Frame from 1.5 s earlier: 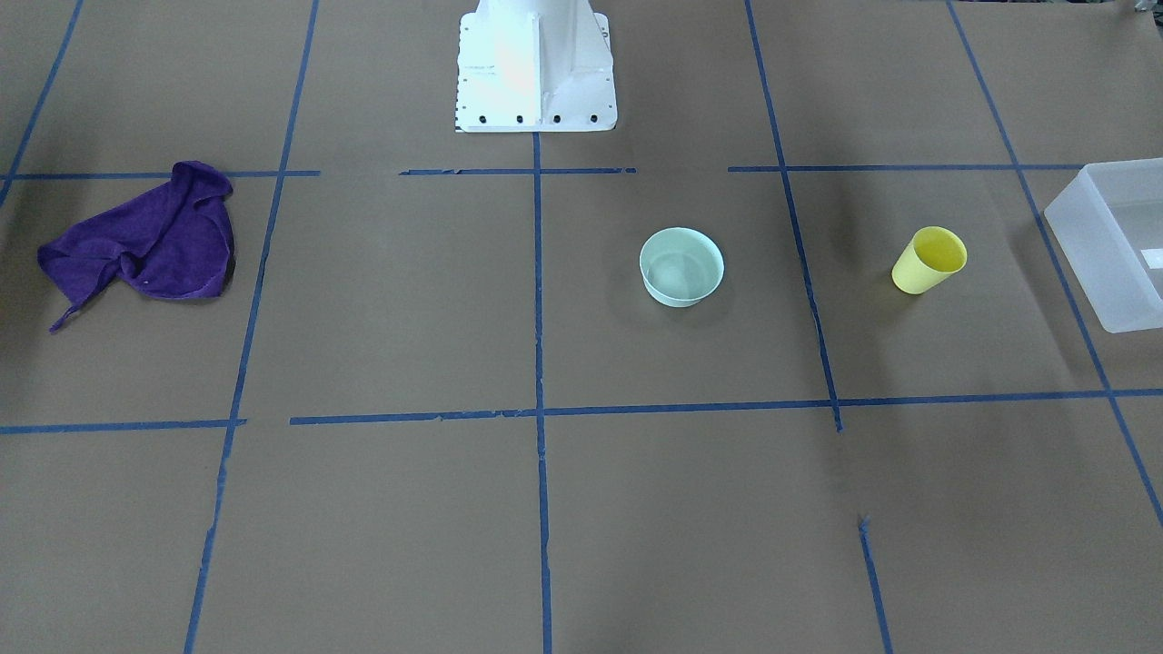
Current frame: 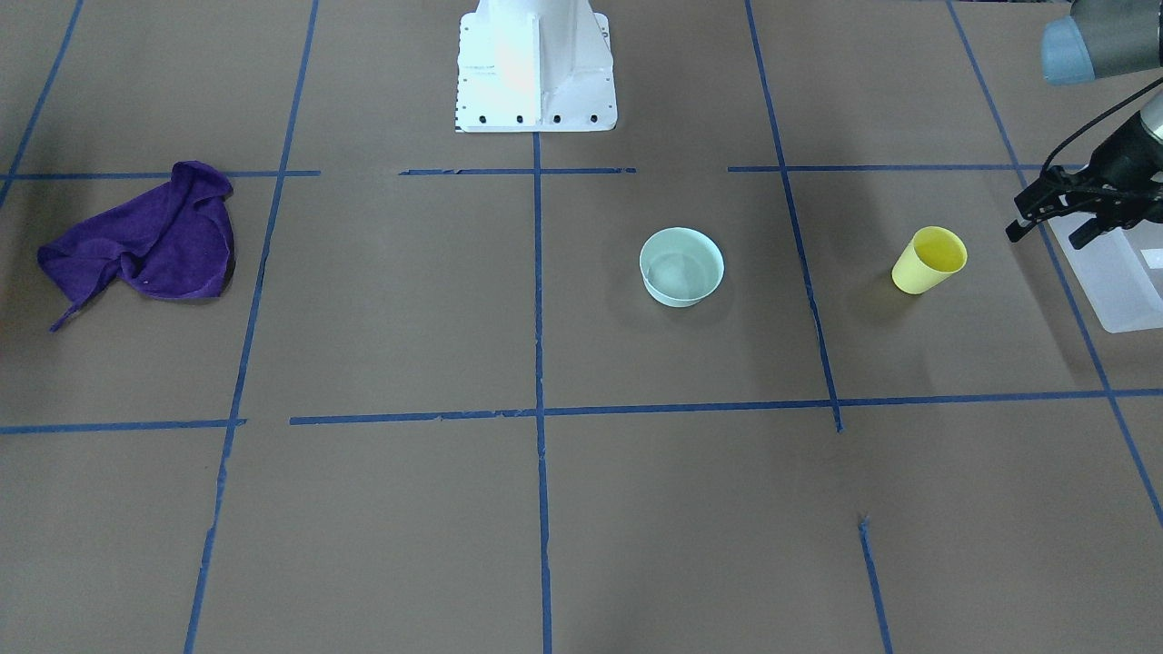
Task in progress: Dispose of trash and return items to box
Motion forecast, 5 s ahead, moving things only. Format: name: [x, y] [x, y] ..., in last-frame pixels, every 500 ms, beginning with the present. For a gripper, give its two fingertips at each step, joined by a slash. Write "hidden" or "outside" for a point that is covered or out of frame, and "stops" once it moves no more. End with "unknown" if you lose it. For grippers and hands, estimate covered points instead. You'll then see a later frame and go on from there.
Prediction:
yellow cup: [929, 260] [929, 260] [929, 260] [929, 256] [931, 250] [950, 248] [1003, 255] [1056, 262] [1082, 267] [1105, 271] [1127, 275]
robot's left gripper: [1071, 245]/[1012, 238] [1004, 250]/[949, 248] [980, 256]/[927, 256] [964, 260]/[928, 260] [940, 259]/[939, 259] [963, 245]/[961, 245] [1025, 262]/[1023, 262] [1090, 264]/[1087, 264] [1095, 265]/[1092, 265] [1109, 271]/[1106, 271] [1155, 279]/[1152, 279]
robot's right gripper: outside outside outside outside outside outside [73, 290]/[9, 294] [131, 262]/[68, 268] [155, 256]/[92, 263] [148, 261]/[104, 264] [128, 263]/[125, 263]

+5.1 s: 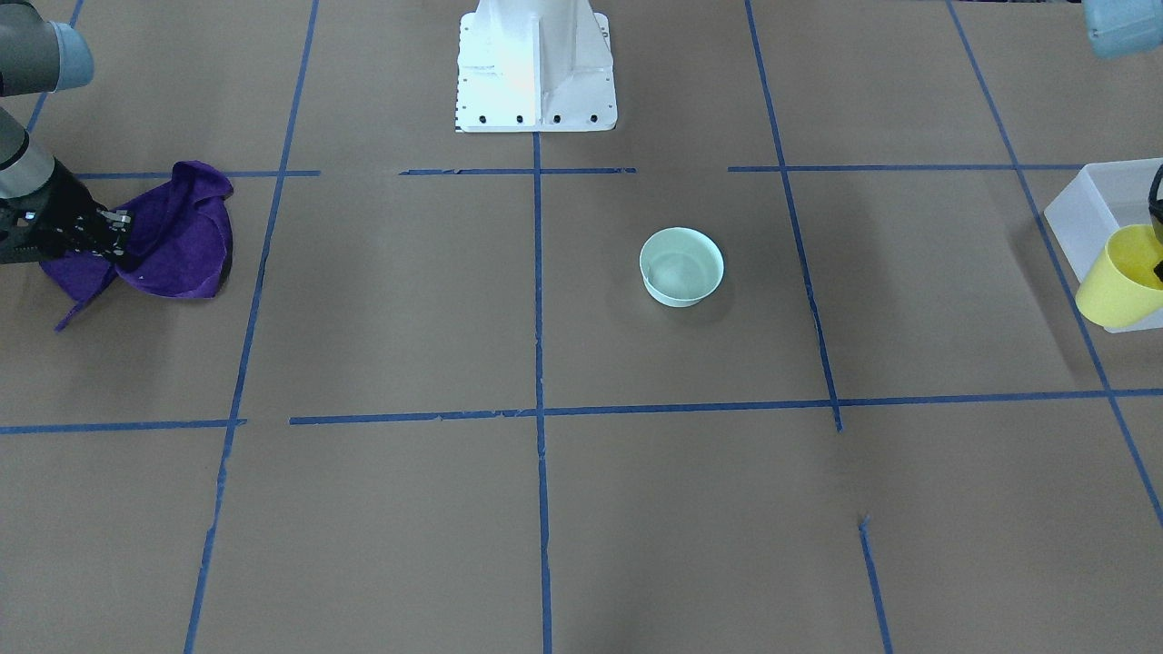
yellow cup: [1130, 276] hidden hidden hidden hidden hidden [1150, 251] [1143, 251] stops
purple cloth: [151, 242] [136, 249] [121, 256] [87, 268] [35, 284] hidden hidden hidden hidden hidden hidden
robot's left gripper: outside outside outside outside outside outside outside outside outside outside/[1155, 242] [1148, 269]/[1082, 258]
robot's right gripper: [127, 262]/[125, 262] [118, 240]/[116, 240] [82, 203]/[80, 204] outside outside outside outside outside outside outside outside

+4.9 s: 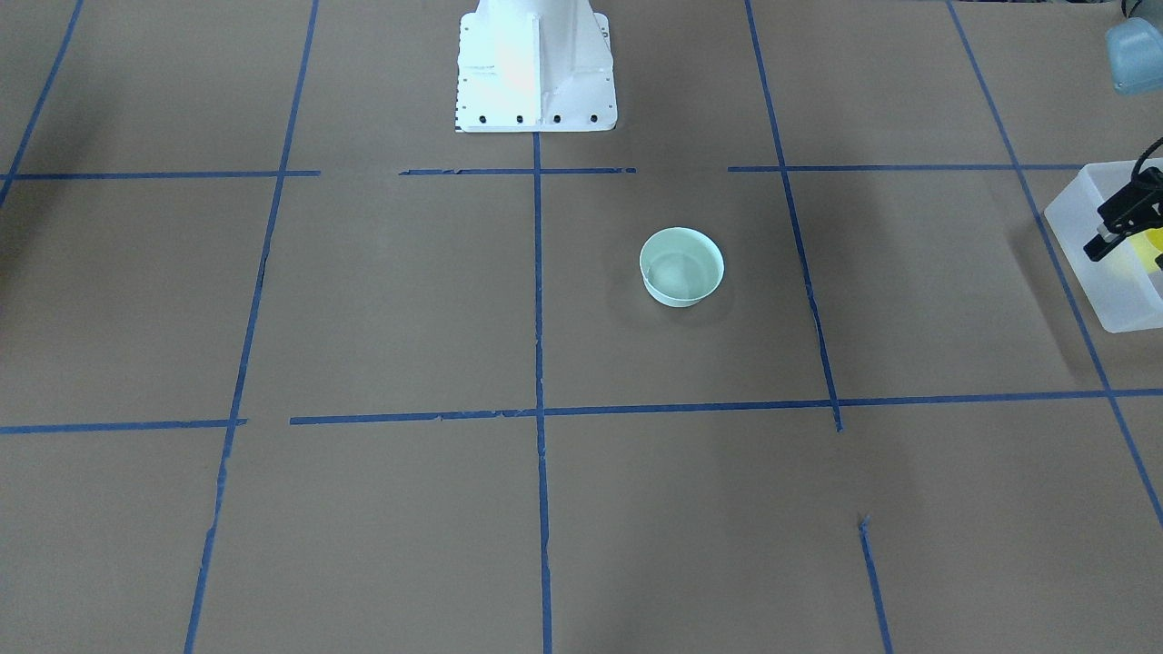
pale green bowl: [681, 267] [681, 267] [681, 267] [681, 267] [681, 267] [681, 267] [681, 267] [717, 272] [769, 278] [833, 287] [942, 303]
robot's left gripper: [1159, 268]/[1092, 257] [1061, 279]/[997, 271] [947, 282]/[888, 279] [845, 269]/[791, 270] [768, 260]/[714, 261] [738, 261]/[691, 263] [723, 267]/[703, 268] [715, 258]/[713, 258] [775, 274]/[773, 274] [865, 286]/[863, 286] [981, 305]/[979, 305]

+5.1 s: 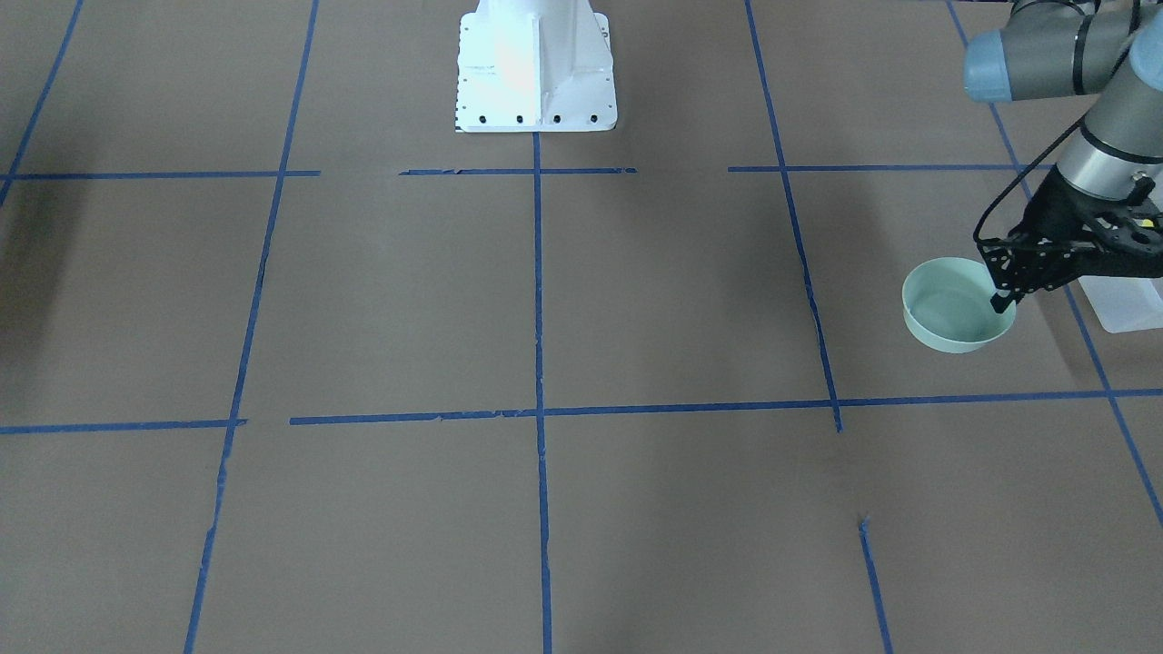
robot's left gripper: [1001, 309]/[999, 309] outside outside outside outside outside outside outside outside outside outside

